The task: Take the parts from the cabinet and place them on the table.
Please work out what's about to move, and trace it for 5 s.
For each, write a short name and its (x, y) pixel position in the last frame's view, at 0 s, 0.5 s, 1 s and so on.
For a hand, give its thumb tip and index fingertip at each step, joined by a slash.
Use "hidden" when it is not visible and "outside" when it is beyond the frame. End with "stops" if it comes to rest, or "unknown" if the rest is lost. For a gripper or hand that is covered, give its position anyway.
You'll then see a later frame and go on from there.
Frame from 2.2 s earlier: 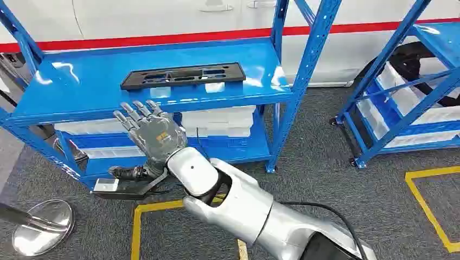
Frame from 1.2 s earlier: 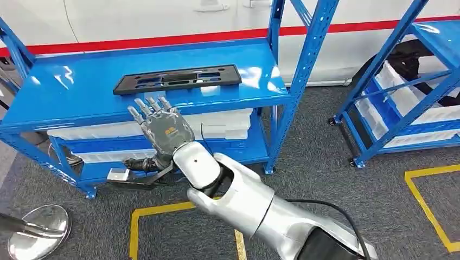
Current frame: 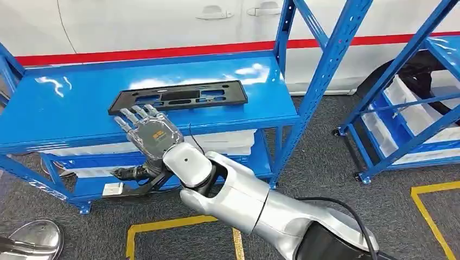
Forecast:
black license plate holder: (180, 97) (198, 100) (209, 102) (211, 103) (208, 106) (205, 110) (205, 114) (207, 118) (210, 123) (205, 129) (206, 133)
right five-fingered robot hand: (114, 172)/(116, 119) (112, 176)/(113, 121) (111, 175)/(112, 120) (127, 165)/(131, 115) (152, 152)/(159, 107) (162, 145)/(170, 103) (169, 143)/(179, 102) (172, 145)/(182, 105) (175, 148)/(186, 109) (179, 151)/(190, 114) (183, 153)/(194, 118)

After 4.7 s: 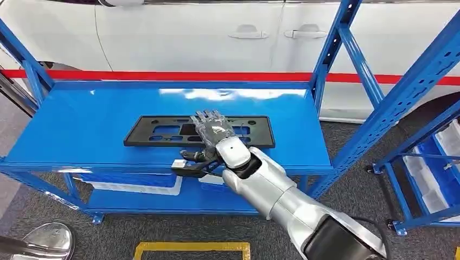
black license plate holder: (201, 131) (210, 134) (202, 141) (201, 146) (192, 152) (190, 157) (187, 163) (189, 163) (180, 153) (190, 149) (181, 149)
right five-fingered robot hand: (181, 153)/(192, 116) (184, 153)/(195, 119) (182, 152)/(194, 117) (183, 151)/(194, 116) (184, 150)/(196, 115) (183, 154)/(194, 119) (186, 162)/(199, 129) (192, 166)/(204, 134) (194, 167)/(208, 134) (195, 146)/(208, 111) (198, 148)/(211, 114)

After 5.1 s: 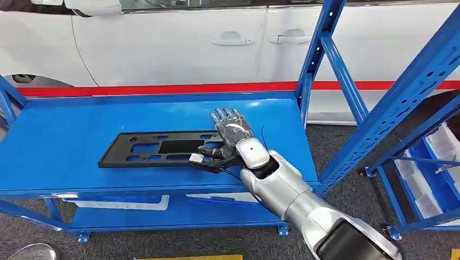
black license plate holder: (179, 149) (190, 146) (178, 147) (187, 145) (180, 146) (171, 139) (162, 131) (135, 112) (131, 47) (138, 43) (139, 45)
right five-fingered robot hand: (199, 149)/(211, 114) (197, 159)/(211, 125) (193, 167)/(204, 133) (191, 174)/(202, 140) (201, 176)/(206, 144) (202, 165)/(201, 140) (199, 152)/(193, 133) (187, 129)/(175, 111) (204, 69)/(190, 46) (213, 66)/(201, 42) (215, 68)/(202, 44)

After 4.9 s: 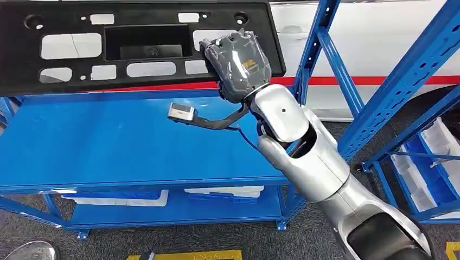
black license plate holder: (139, 45) (139, 47) (136, 47) (140, 48) (145, 49) (151, 50) (157, 51) (162, 52) (158, 51) (154, 50) (161, 57)
right five-fingered robot hand: (215, 68)/(202, 44) (215, 68)/(202, 45) (213, 67)/(200, 44) (217, 65)/(204, 43) (221, 64)/(209, 42) (225, 65)/(213, 43) (228, 67)/(216, 45) (230, 68)/(219, 46) (229, 66)/(218, 43) (228, 64)/(217, 41) (229, 69)/(217, 48)

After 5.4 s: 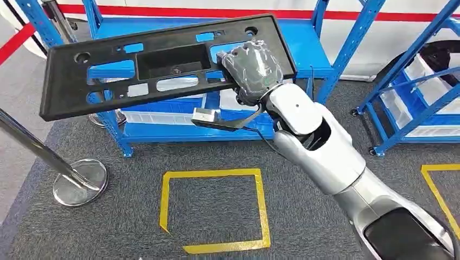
black license plate holder: (170, 65) (167, 65) (172, 68) (209, 66) (227, 62) (233, 58) (235, 52) (235, 44) (235, 37) (239, 34) (236, 38)
right five-fingered robot hand: (230, 75)/(218, 55) (229, 74)/(218, 54) (231, 78)/(219, 57) (258, 78)/(247, 60) (272, 73)/(262, 56) (276, 69)/(265, 52) (277, 64)/(266, 46) (277, 57)/(266, 38) (277, 50)/(266, 31) (277, 47)/(266, 27) (274, 49)/(263, 30)

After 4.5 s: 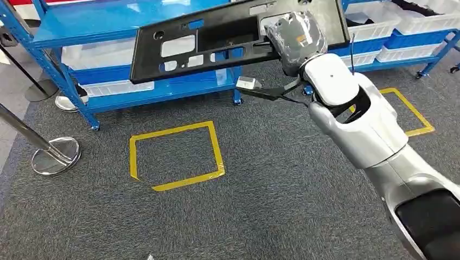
black license plate holder: (239, 34) (236, 38) (236, 43) (228, 47) (224, 47) (221, 46) (222, 43) (215, 46) (213, 52) (213, 58) (208, 64)
right five-fingered robot hand: (277, 47)/(266, 27) (274, 49)/(263, 30) (273, 53)/(261, 35) (273, 56)/(261, 38) (271, 56)/(259, 38) (268, 55)/(256, 37) (269, 50)/(256, 32) (263, 52)/(251, 34) (260, 57)/(247, 39) (257, 62)/(245, 44) (252, 67)/(239, 50)

